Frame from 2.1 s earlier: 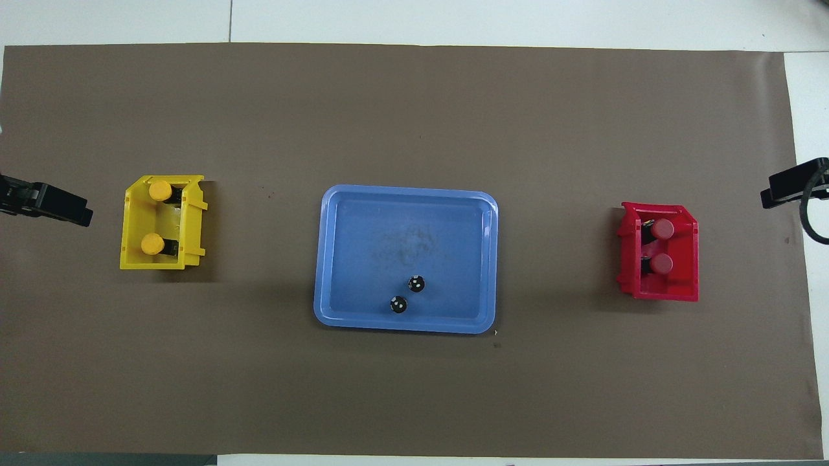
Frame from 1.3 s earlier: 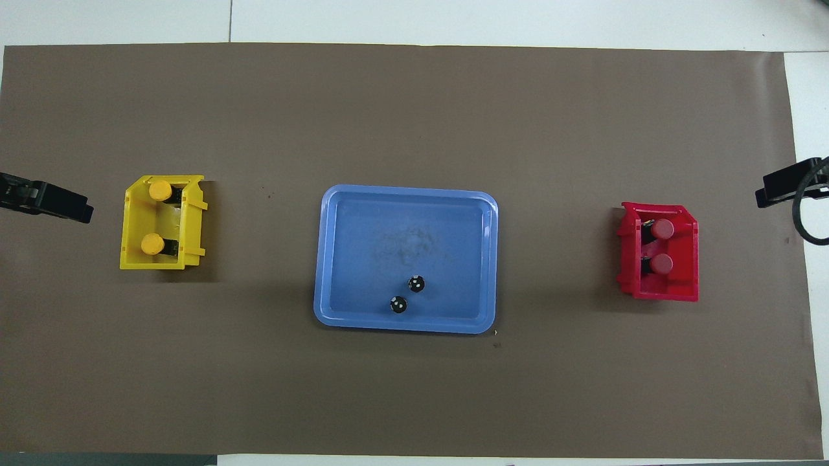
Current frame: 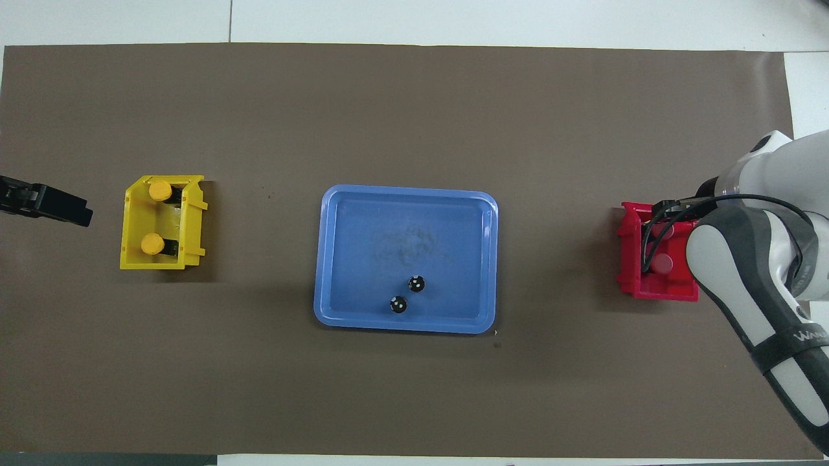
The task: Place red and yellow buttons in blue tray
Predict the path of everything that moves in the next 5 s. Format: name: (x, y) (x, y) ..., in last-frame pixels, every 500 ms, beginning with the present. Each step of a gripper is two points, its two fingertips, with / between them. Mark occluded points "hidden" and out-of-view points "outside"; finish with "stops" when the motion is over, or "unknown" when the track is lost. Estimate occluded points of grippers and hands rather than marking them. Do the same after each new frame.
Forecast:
red button: (658, 229) (658, 229) (658, 229) (658, 229) (668, 217) hidden hidden hidden hidden (424, 225) (424, 225)
yellow button: (164, 192) (164, 192) (164, 192) (164, 192) (164, 192) (164, 192) (164, 192) (164, 192) (152, 185) (178, 180) (324, 202)
robot's left gripper: (82, 217)/(12, 206) (89, 231)/(21, 221) (89, 236)/(21, 226) (85, 236)/(18, 227) (89, 230)/(21, 220) (145, 210)/(91, 204) (161, 198)/(128, 196) (177, 189)/(147, 189) (169, 188)/(148, 188) (179, 159)/(154, 163) (358, 198)/(337, 204)
robot's right gripper: (689, 215)/(657, 217) (680, 216)/(649, 219) (684, 222)/(654, 225) (674, 224)/(652, 227) (688, 212)/(667, 215) (624, 166)/(599, 169) (451, 210)/(429, 208) (441, 218)/(420, 216) (442, 223)/(413, 219) (517, 175)/(479, 175) (688, 200)/(650, 210)

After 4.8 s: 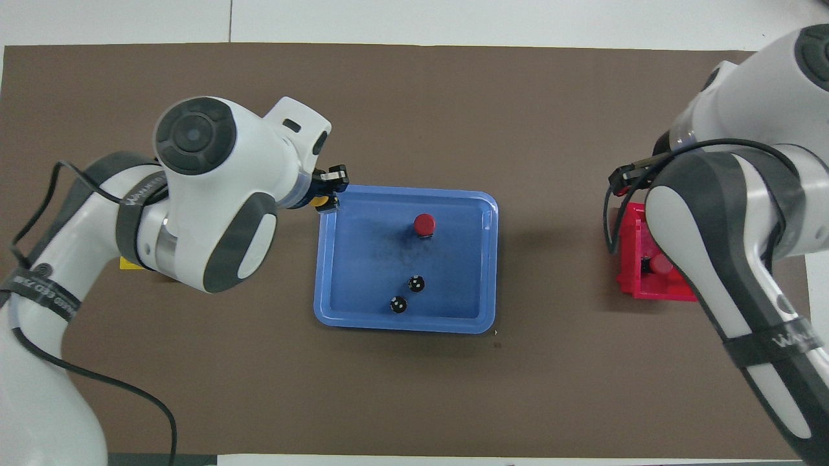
red button: (658, 264) (658, 264) (658, 264) (658, 264) (658, 264) (658, 264) hidden hidden hidden (638, 231) (503, 204)
yellow button: (324, 202) hidden hidden hidden (376, 214) stops
yellow button: hidden (158, 245) (158, 245) (158, 245) (158, 245) (158, 245) (158, 245) (158, 245) (158, 245) (153, 237) (145, 213)
robot's left gripper: (326, 188)/(303, 194) (380, 207)/(360, 213) (392, 207)/(357, 217) (293, 193)/(235, 203) (62, 193)/outside (68, 196)/(3, 196) (140, 222)/(91, 222) (161, 236)/(123, 237) (169, 240)/(136, 240) (154, 231)/(132, 232) (149, 206)/(125, 208)
robot's right gripper: (658, 179)/(619, 189) (686, 228)/(652, 235) (686, 244)/(648, 251) (681, 253)/(647, 259) (687, 257)/(653, 262) (682, 260)/(649, 266) (678, 262)/(647, 267) (667, 265)/(646, 268) (678, 256)/(657, 260) (689, 221)/(665, 225) (504, 206)/(480, 205)

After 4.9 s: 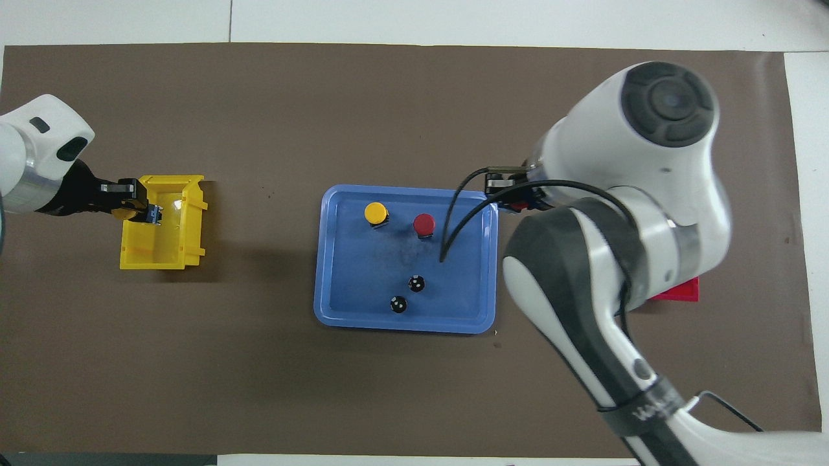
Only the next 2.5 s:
red button: (512, 202) (462, 215) hidden (464, 227) stops
yellow button: (135, 212) (200, 217) (295, 213) (340, 216) (346, 216) (348, 216)
robot's left gripper: (138, 204)/(113, 206) (206, 209)/(182, 212) (312, 204)/(290, 206) (349, 208)/(328, 209) (356, 210)/(331, 212) (343, 208)/(314, 210)
robot's right gripper: (532, 202)/(507, 201) (479, 215)/(458, 213) (477, 230)/(454, 228) (588, 186)/(532, 180) (717, 200)/(651, 195) outside/(765, 208)

